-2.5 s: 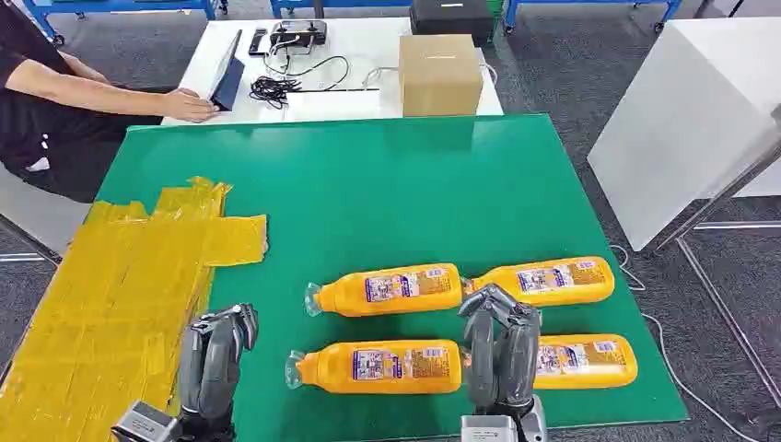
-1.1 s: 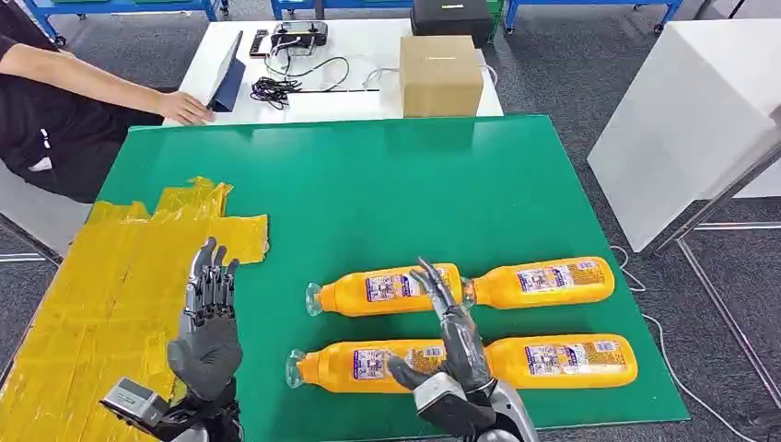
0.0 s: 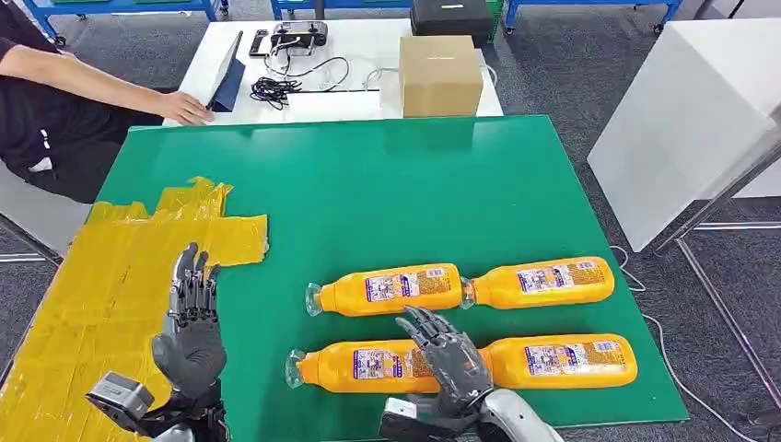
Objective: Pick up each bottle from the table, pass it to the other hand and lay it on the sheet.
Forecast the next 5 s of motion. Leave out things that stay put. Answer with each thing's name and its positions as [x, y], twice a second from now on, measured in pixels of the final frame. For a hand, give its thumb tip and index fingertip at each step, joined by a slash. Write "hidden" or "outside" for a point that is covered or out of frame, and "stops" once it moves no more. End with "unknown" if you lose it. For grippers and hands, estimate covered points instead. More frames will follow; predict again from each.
orange detergent bottle: [378, 368] [378, 368] [370, 357] [364, 343] [361, 344] [348, 348] [343, 344] [341, 304] [316, 296] [290, 305] [265, 315]
left robot hand: [157, 342]/[193, 244] [156, 341]/[193, 243] [156, 326]/[192, 233] [154, 317]/[192, 224] [153, 313]/[188, 228] [139, 311]/[160, 249] [147, 312]/[150, 260] [207, 321]/[213, 256] [236, 328]/[237, 274] [255, 326]/[241, 266] [273, 321]/[243, 252]
right robot hand: [397, 399]/[398, 320] [394, 400]/[397, 322] [390, 383]/[384, 314] [388, 371]/[377, 318] [387, 374]/[377, 319] [381, 394]/[374, 327] [377, 399]/[374, 325] [369, 362]/[373, 288] [348, 353]/[353, 281] [329, 357]/[327, 289] [312, 363]/[300, 299]

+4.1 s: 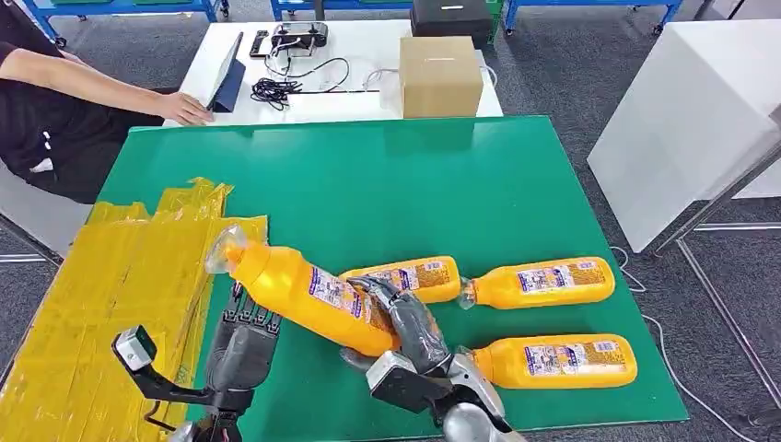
orange detergent bottle: [310, 297] [285, 307] [264, 315] [258, 316] [249, 314] [233, 314] [209, 325] [184, 336] [168, 340] [182, 317] [184, 293]
left robot hand: [240, 330]/[239, 278] [259, 325]/[241, 263] [272, 321]/[242, 253] [267, 318]/[240, 262] [262, 313]/[232, 264] [253, 309]/[219, 264] [237, 324]/[216, 276] [220, 339]/[212, 289] [211, 349]/[211, 295] [230, 344]/[213, 280] [219, 335]/[200, 272]
right robot hand: [343, 353]/[348, 281] [326, 358]/[321, 291] [311, 363]/[299, 299] [306, 364]/[293, 301] [309, 364]/[297, 296] [325, 360]/[315, 285] [353, 347]/[346, 277] [381, 334]/[377, 268] [400, 326]/[401, 262] [384, 336]/[401, 262] [394, 337]/[417, 258]

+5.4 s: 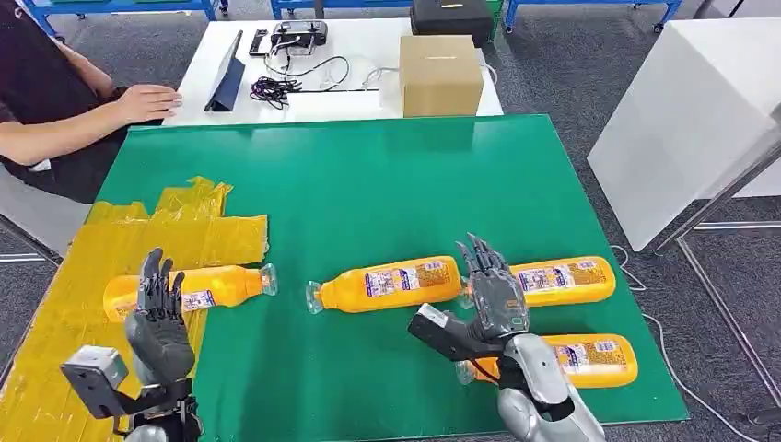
orange detergent bottle: [184, 292] [179, 259] [172, 198] [165, 137] [186, 101] [191, 98] stops
orange detergent bottle: [386, 284] [386, 284] [386, 284] [386, 284] [386, 284] [386, 284] [380, 281] [347, 282] [326, 290] [298, 286] [267, 275]
left robot hand: [134, 321]/[156, 249] [116, 326]/[145, 258] [111, 325]/[141, 256] [106, 324]/[137, 254] [105, 318]/[138, 249] [105, 311]/[140, 244] [106, 315]/[145, 246] [108, 334]/[145, 265] [147, 337]/[157, 272] [185, 336]/[174, 277] [222, 332]/[194, 282]
right robot hand: [427, 315]/[459, 243] [423, 304]/[450, 237] [405, 302]/[428, 238] [388, 300]/[405, 238] [386, 303]/[402, 247] [387, 306]/[400, 257] [389, 304]/[400, 257] [378, 318]/[376, 257] [363, 327]/[360, 259] [340, 326]/[337, 256] [311, 319]/[308, 248]
human hand on the right: [167, 88]/[182, 96] [153, 151]/[174, 169] [152, 152]/[177, 176] [151, 153]/[179, 183] [165, 125]/[185, 137] [145, 126]/[157, 133] [126, 157]/[136, 166] stops
human hand on the left: [98, 93]/[107, 98] [99, 93]/[110, 98] [103, 94]/[116, 98] [107, 94]/[121, 98] [97, 87]/[110, 91] [87, 80]/[99, 85] [84, 81]/[95, 86] [81, 77]/[92, 82] [84, 80]/[95, 85] stops

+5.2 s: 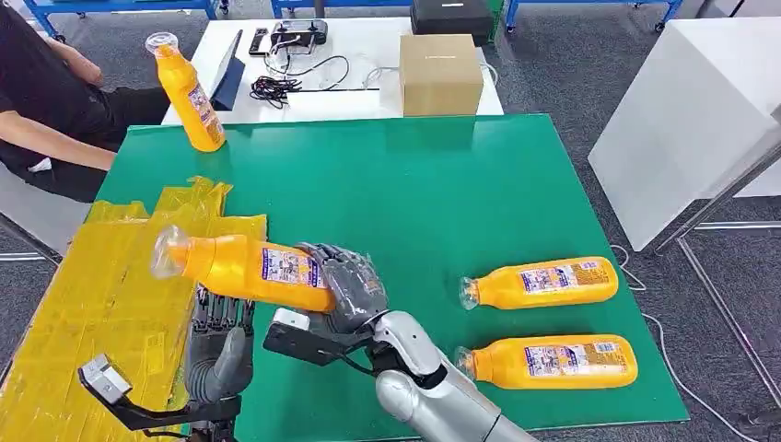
orange detergent bottle: [254, 271] [206, 327] [194, 339] [194, 340] [192, 337] [173, 328] [126, 327] [145, 352] [150, 363] [148, 359] [147, 352]
left robot hand: [237, 331]/[201, 283] [185, 341]/[151, 279] [173, 344]/[143, 284] [175, 344]/[148, 297] [181, 336]/[144, 306] [185, 329]/[138, 299] [180, 355]/[171, 297] [204, 370]/[199, 316] [224, 376]/[203, 320] [159, 387]/[159, 316] [74, 399]/[105, 311]
right robot hand: [299, 316]/[297, 245] [266, 359]/[251, 289] [257, 369]/[240, 300] [257, 369]/[239, 302] [264, 372]/[251, 296] [286, 372]/[290, 278] [367, 370]/[376, 275] [393, 366]/[400, 275] [391, 365]/[400, 277] [430, 386]/[438, 299] [479, 412]/[487, 327]
human hand on the right: [123, 155]/[133, 164] [123, 155]/[133, 164] [123, 155]/[133, 164] [123, 155]/[133, 164] [123, 155]/[133, 164] [123, 155]/[133, 164] [123, 155]/[133, 164] [123, 155]/[133, 164] [125, 157]/[135, 167] [133, 203]/[127, 221] [142, 261]/[116, 288]
human hand on the left: [88, 81]/[99, 85] [88, 81]/[100, 85] [88, 81]/[100, 85] [86, 79]/[99, 85] [83, 76]/[98, 85] [88, 81]/[99, 86] [90, 82]/[102, 88] [92, 84]/[104, 90] [98, 88]/[110, 93] [98, 89]/[112, 96] [98, 89]/[113, 99]

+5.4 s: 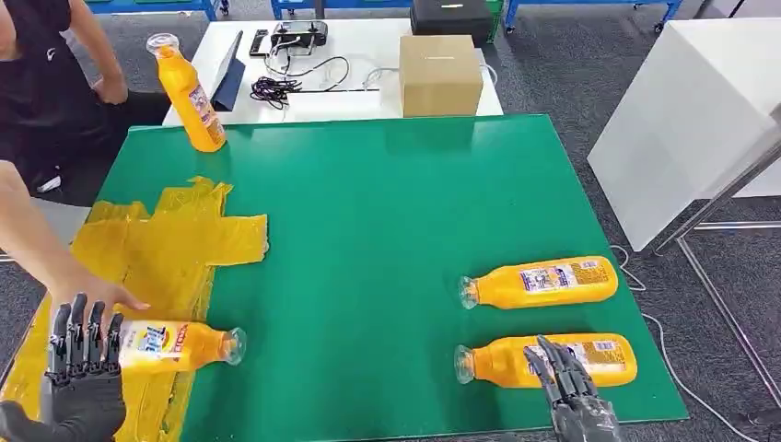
orange detergent bottle: [146, 347] [144, 255] [110, 148] [153, 101] stops
orange detergent bottle: [550, 361] [550, 361] [550, 361] [550, 361] [550, 361] [550, 361] [548, 359] [547, 357] [542, 356] [526, 360] [509, 364]
left robot hand: [6, 409]/[62, 306] [10, 407]/[68, 305] [15, 404]/[75, 304] [17, 399]/[78, 300] [19, 391]/[80, 293] [20, 386]/[80, 291] [18, 384]/[78, 290] [15, 383]/[75, 290] [17, 380]/[76, 289] [38, 371]/[91, 287] [58, 363]/[106, 284]
right robot hand: [519, 433]/[526, 349] [549, 440]/[571, 346] [573, 426]/[595, 339] [577, 415]/[603, 334] [560, 405]/[585, 328] [544, 400]/[563, 326] [548, 396]/[565, 325] [552, 392]/[566, 323] [553, 390]/[563, 323] [545, 394]/[543, 328] [536, 398]/[523, 333]
human hand on the right: [149, 306]/[107, 342] [134, 233]/[115, 280] [101, 162]/[124, 193] [127, 113]/[131, 134] [127, 148]/[137, 157] stops
human hand on the left: [98, 89]/[113, 101] [98, 89]/[113, 101] [100, 88]/[116, 97] [101, 89]/[115, 95] [97, 87]/[112, 94] [85, 81]/[107, 93] stops

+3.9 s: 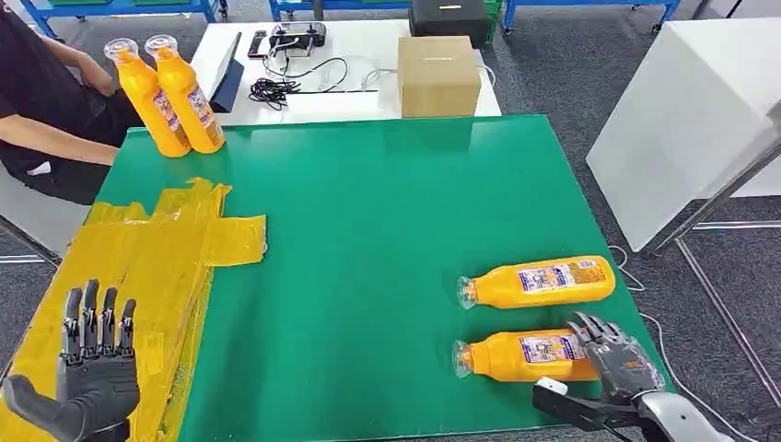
orange detergent bottle: [545, 355] [529, 359] [513, 363] [480, 331] [456, 267] [393, 239] [315, 247] [265, 278] [234, 312] [227, 315] [223, 319]
left robot hand: [13, 382]/[73, 289] [34, 373]/[88, 287] [54, 364]/[103, 285] [99, 353]/[138, 281] [215, 333]/[207, 260] [273, 319]/[232, 245] [283, 313]/[238, 243] [262, 311]/[220, 252] [246, 316]/[209, 248] [240, 318]/[203, 252] [235, 319]/[200, 263]
right robot hand: [555, 389]/[567, 322] [546, 393]/[547, 327] [537, 397]/[527, 332] [491, 376]/[498, 304] [453, 318]/[486, 253] [403, 295]/[427, 231] [347, 303]/[358, 236] [314, 321]/[313, 254] [292, 348]/[285, 279] [286, 351]/[279, 282] [282, 354]/[275, 287]

